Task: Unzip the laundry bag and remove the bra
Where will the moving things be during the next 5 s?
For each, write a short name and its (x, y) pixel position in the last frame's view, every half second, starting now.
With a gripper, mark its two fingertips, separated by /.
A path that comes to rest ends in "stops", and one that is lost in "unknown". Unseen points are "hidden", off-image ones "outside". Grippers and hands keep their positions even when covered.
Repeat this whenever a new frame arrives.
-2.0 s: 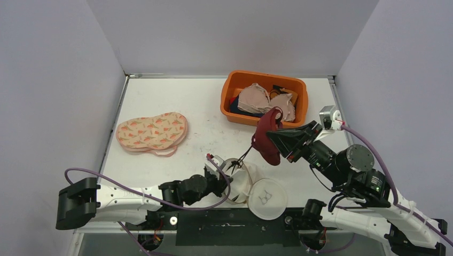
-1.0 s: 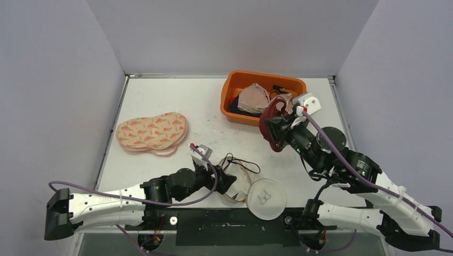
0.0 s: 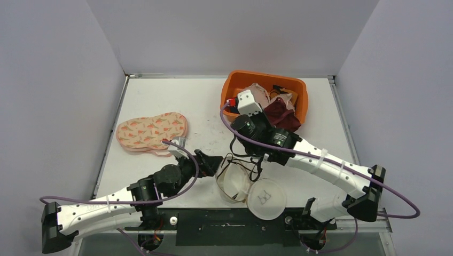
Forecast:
maroon bra: (282, 115) (273, 112) (257, 128) (251, 127) (249, 124) (249, 122) (250, 118) (251, 118) (243, 113) (231, 131) (232, 148)
robot's left gripper: (205, 156)/(222, 156) (206, 153)/(220, 153) (232, 135)/(251, 146) (244, 130)/(263, 138) (249, 129)/(255, 131) (237, 128)/(260, 131) (242, 127)/(251, 127) (244, 126)/(246, 126) (237, 121)/(239, 121) (208, 131)/(209, 131) (218, 149)/(219, 150)
robot's right gripper: (263, 114)/(265, 113) (259, 112)/(262, 111) (249, 114)/(251, 113) (243, 114)/(246, 114) (241, 112)/(244, 112) (243, 113)/(246, 113) (242, 112)/(245, 113) (233, 112)/(254, 114) (256, 127)/(275, 116) (247, 149)/(259, 130) (245, 154)/(251, 130)

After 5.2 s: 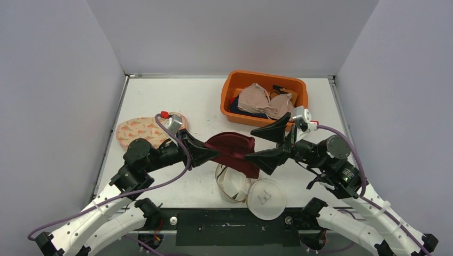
maroon bra: (234, 151) (235, 151) (237, 149) (252, 110) (275, 82) (282, 88) (280, 99) (281, 103) stops
robot's left gripper: (219, 150)/(220, 151) (221, 150)/(221, 151) (220, 144)/(222, 151) (190, 134)/(201, 141) (184, 147)/(195, 144) (186, 152)/(197, 148) (188, 154)/(199, 149) (190, 156)/(203, 151) (201, 164)/(216, 164) (203, 170)/(215, 171) (213, 169)/(217, 169)
robot's right gripper: (244, 154)/(250, 131) (236, 153)/(240, 136) (237, 146)/(238, 143) (256, 105)/(259, 104) (277, 73)/(280, 73) (285, 82)/(287, 83) (282, 96)/(285, 99) (285, 95)/(299, 105) (255, 108)/(272, 110) (218, 179)/(236, 170) (221, 171)/(240, 167)

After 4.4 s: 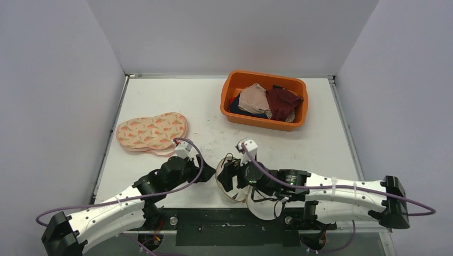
white bra with black straps: (235, 180) (235, 180) (235, 181) (236, 182) (236, 182) (236, 182) (235, 182) (233, 182) (251, 144) (266, 107) (263, 98)
robot's left gripper: (203, 170)/(215, 170) (212, 168)/(217, 168) (220, 170)/(221, 170) (225, 172)/(226, 173) (225, 174)/(226, 174) (225, 174)/(226, 175) (222, 171)/(223, 171) (220, 168)/(221, 168) (220, 168)/(220, 168) (211, 168)/(212, 168) (209, 170)/(209, 170)
robot's right gripper: (219, 176)/(237, 167) (221, 172)/(240, 167) (221, 169)/(240, 167) (224, 174)/(241, 173) (228, 175)/(244, 175) (229, 176)/(234, 176) (232, 178)/(235, 177) (228, 186)/(230, 184) (235, 147)/(238, 145) (276, 92)/(280, 92) (265, 80)/(268, 79)

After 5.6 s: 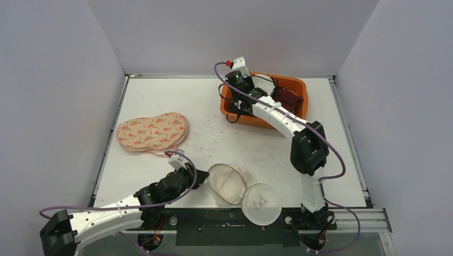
white bra with black straps: (258, 88) (255, 91) (251, 94) stops
round white mesh laundry bag: (245, 194) (245, 194) (245, 194) (245, 194) (244, 194) (243, 193) (243, 193) (243, 193) (243, 193) (232, 181) (220, 168)
robot's left gripper: (207, 172)/(208, 172) (207, 173)/(208, 173) (207, 173)/(208, 173) (207, 172)/(208, 172) (207, 173)/(208, 172) (205, 172)/(206, 171) (195, 164)/(213, 165) (199, 156)/(218, 169) (205, 158)/(217, 168) (214, 152)/(215, 152) (206, 164)/(207, 163)
robot's right gripper: (251, 87)/(253, 87) (241, 97)/(251, 94) (233, 87)/(252, 83) (258, 89)/(263, 91) (250, 96)/(255, 99) (250, 81)/(262, 84) (261, 146)/(276, 144) (263, 160)/(276, 156) (264, 163)/(277, 158) (263, 161)/(276, 157) (260, 165)/(274, 167)

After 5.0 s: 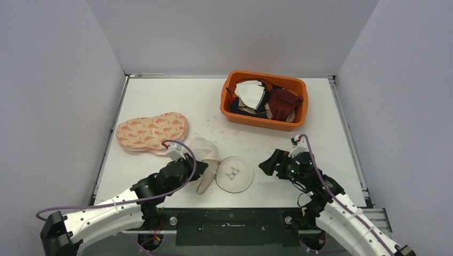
round white mesh laundry bag: (220, 168) (215, 166) (215, 166) (220, 171) (230, 157) (237, 155) (242, 157) (237, 161) (225, 168) (219, 170) (219, 170)
robot's left gripper: (206, 164)/(207, 163) (198, 163)/(199, 163) (199, 164)/(200, 163) (199, 164)/(200, 164) (205, 159)/(206, 159) (212, 147)/(212, 146) (218, 158)/(219, 157) (219, 159)/(220, 159) (217, 163)/(218, 163) (209, 164)/(213, 163) (204, 171)/(212, 167)
robot's right gripper: (259, 165)/(273, 167) (248, 180)/(262, 180) (244, 171)/(253, 171) (251, 171)/(253, 170) (254, 137)/(257, 136) (270, 120)/(273, 119) (271, 138)/(273, 137) (258, 145)/(260, 144) (234, 154)/(236, 153) (218, 156)/(222, 155) (210, 162)/(219, 159)

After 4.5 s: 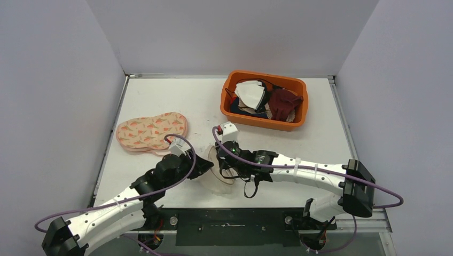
robot's left gripper: (208, 165)/(212, 163) (204, 171)/(212, 167) (201, 172)/(212, 166) (202, 171)/(214, 165) (201, 169)/(212, 163) (201, 166)/(212, 158) (203, 165)/(213, 158) (204, 166)/(210, 163) (205, 166)/(206, 165) (201, 169)/(202, 169) (200, 169)/(201, 169)
robot's right gripper: (217, 156)/(221, 155) (210, 163)/(219, 159) (205, 163)/(220, 158) (200, 167)/(214, 163) (198, 166)/(211, 163) (205, 169)/(218, 165) (216, 162)/(230, 156) (225, 164)/(241, 159) (227, 167)/(243, 165) (225, 172)/(236, 171) (224, 174)/(230, 173)

